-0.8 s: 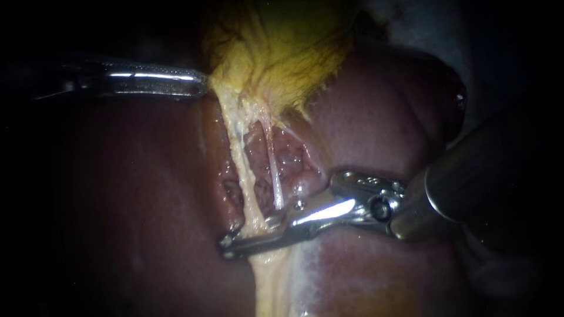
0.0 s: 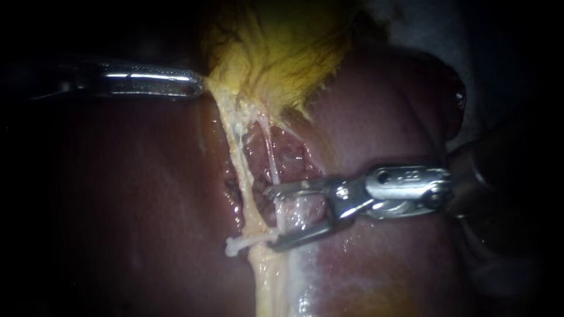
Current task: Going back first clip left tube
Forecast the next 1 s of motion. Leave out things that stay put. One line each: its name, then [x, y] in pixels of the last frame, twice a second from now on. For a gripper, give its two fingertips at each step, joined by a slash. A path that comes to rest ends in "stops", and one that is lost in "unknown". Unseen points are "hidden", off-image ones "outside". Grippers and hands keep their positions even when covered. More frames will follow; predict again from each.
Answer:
left gripper: [206, 80]/[204, 90] [209, 81]/[207, 90] [225, 89]/[224, 99]
right gripper: [264, 191]/[271, 246] [327, 166]/[333, 224] [345, 157]/[351, 216]

